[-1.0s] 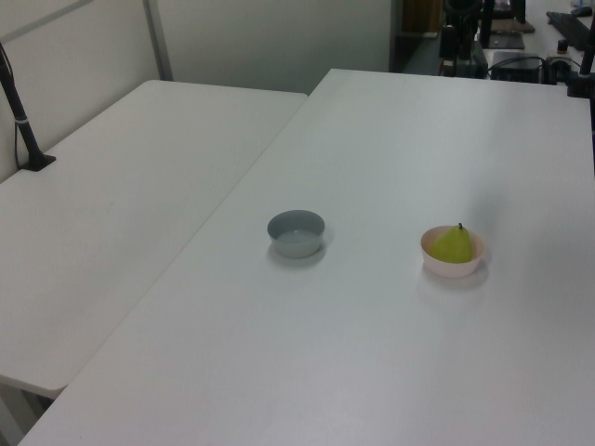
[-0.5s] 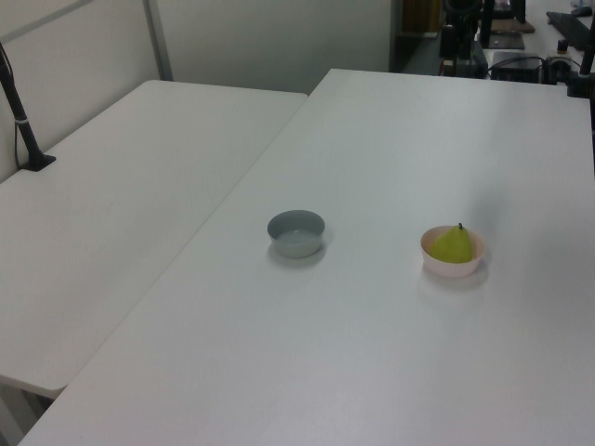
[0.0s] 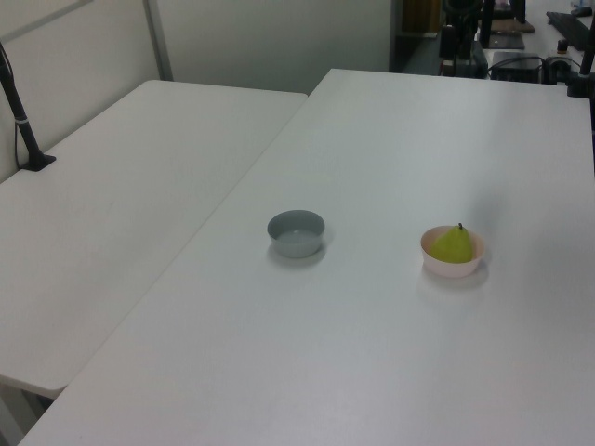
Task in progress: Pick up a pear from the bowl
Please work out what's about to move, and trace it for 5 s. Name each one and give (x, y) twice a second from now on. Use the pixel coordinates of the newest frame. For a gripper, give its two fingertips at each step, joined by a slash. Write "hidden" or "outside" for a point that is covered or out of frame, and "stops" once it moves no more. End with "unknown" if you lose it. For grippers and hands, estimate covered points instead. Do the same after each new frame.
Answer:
gripper: (464, 61)/(450, 77) (455, 67)/(443, 85) (440, 93)/(438, 114) (437, 109)/(441, 132) (454, 128)/(462, 152) (463, 173)/(476, 197) (457, 207)/(471, 234) (455, 228)/(468, 250) (455, 232)/(468, 254) (452, 234)/(467, 257) (450, 237)/(464, 260)

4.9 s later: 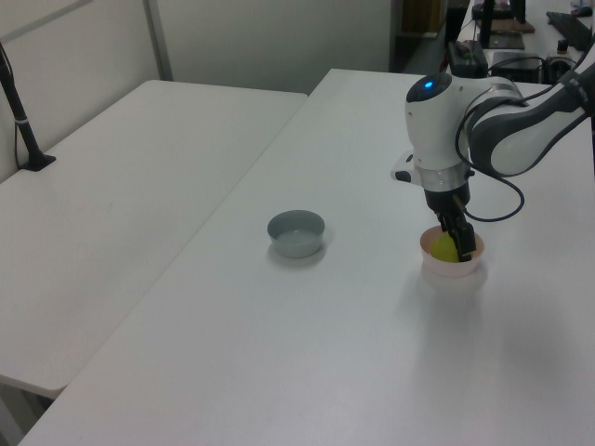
green pear: (453, 247) (452, 245) (454, 231) (459, 197) (457, 158) (448, 134) (439, 144) (432, 167) (429, 178) stops
gripper: (450, 237)/(465, 260) (449, 237)/(464, 259) (452, 218)/(467, 239) (461, 179)/(478, 197) (456, 153)/(469, 169) (450, 121)/(457, 135) (441, 138)/(447, 153) (434, 162)/(440, 176) (430, 171)/(436, 186) (429, 166)/(435, 186) (425, 153)/(428, 174)

